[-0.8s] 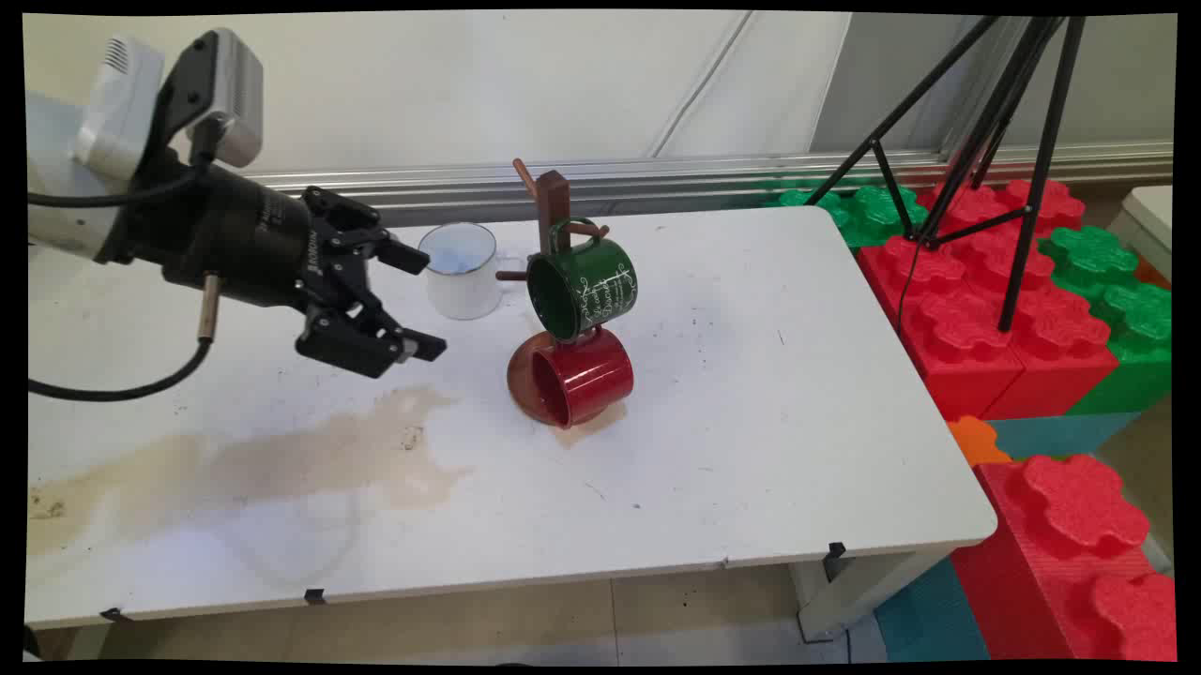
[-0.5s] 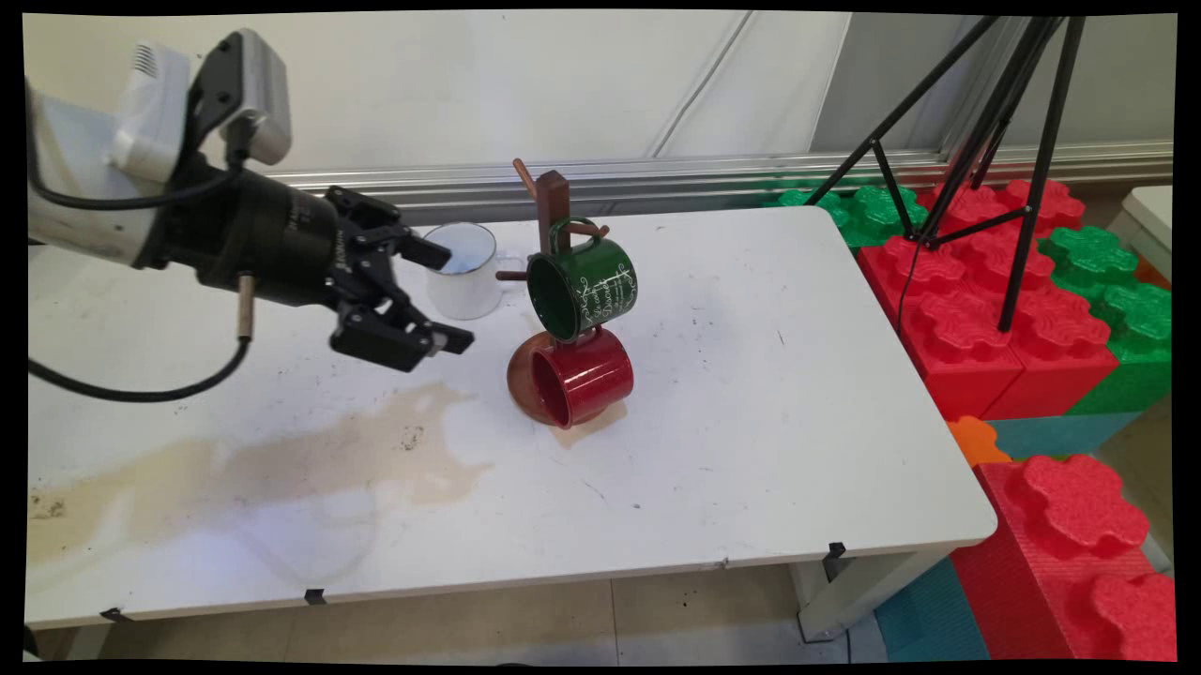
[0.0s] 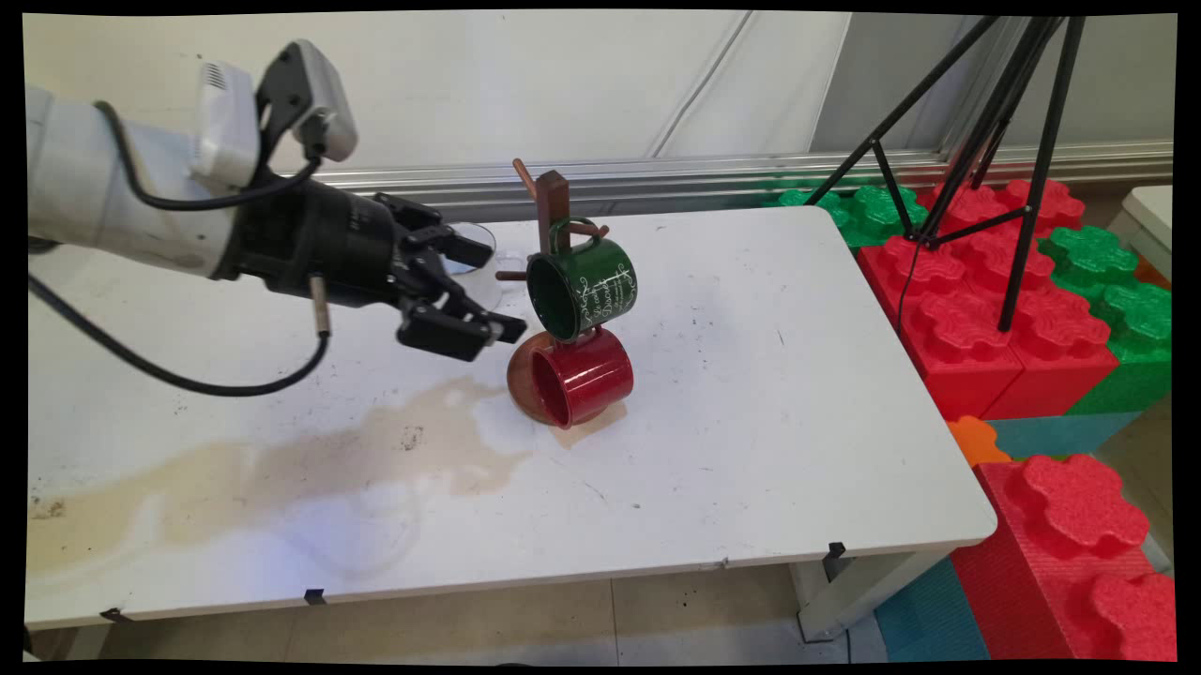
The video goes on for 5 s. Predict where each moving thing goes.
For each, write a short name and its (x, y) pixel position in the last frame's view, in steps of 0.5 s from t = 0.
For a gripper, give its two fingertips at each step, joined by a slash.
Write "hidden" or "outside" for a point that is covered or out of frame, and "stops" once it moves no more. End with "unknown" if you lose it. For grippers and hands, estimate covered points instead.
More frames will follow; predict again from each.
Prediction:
green mug with white pattern: (584, 287) (584, 287) (584, 287) (584, 287) (584, 286) (589, 283) (595, 279) (606, 272) (616, 279) (598, 316) (537, 352)
black two-finger gripper: (492, 255)/(524, 330) (529, 271)/(566, 332) (554, 280)/(594, 336) (575, 286)/(617, 339) (590, 293)/(625, 331) (604, 305)/(618, 317) (603, 304)/(612, 312) (611, 302)/(621, 310) (617, 313)/(626, 320) (596, 351)/(603, 361) (524, 390)/(529, 401)

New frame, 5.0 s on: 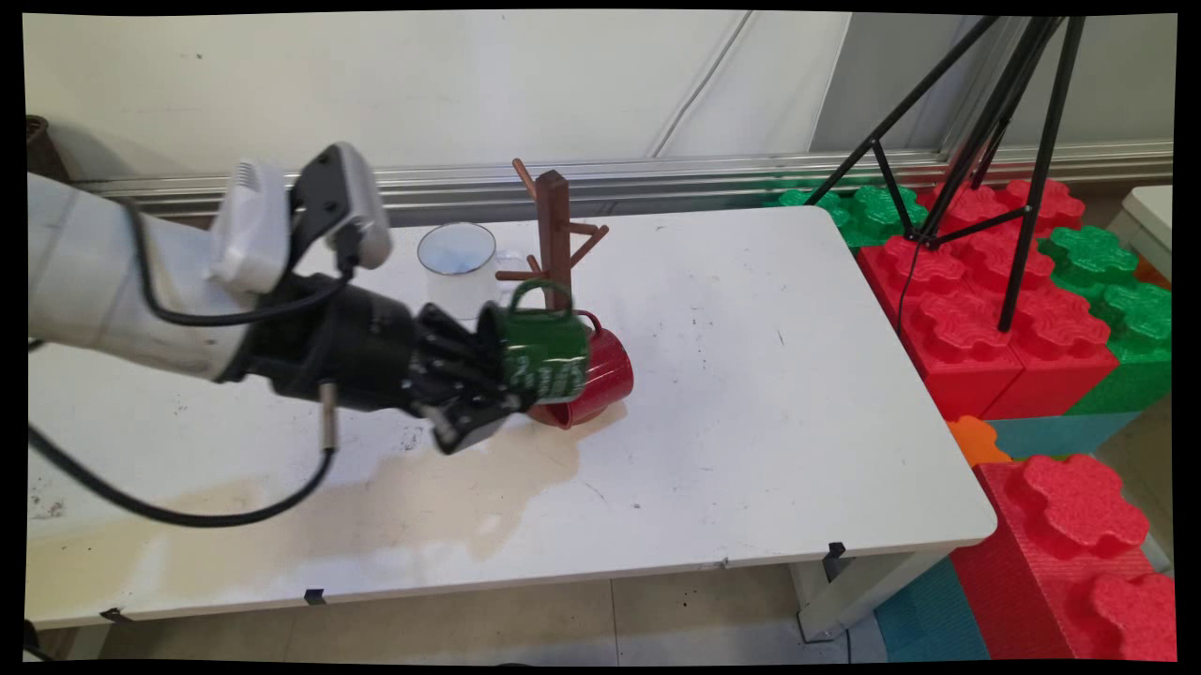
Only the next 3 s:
green mug with white pattern: (537, 352) (464, 355) (419, 347) (391, 334) (399, 340) (405, 348) (404, 355)
black two-finger gripper: (524, 390)/(529, 401) (449, 393)/(453, 404) (404, 381)/(407, 393) (376, 364)/(378, 375) (380, 364)/(382, 375) stops

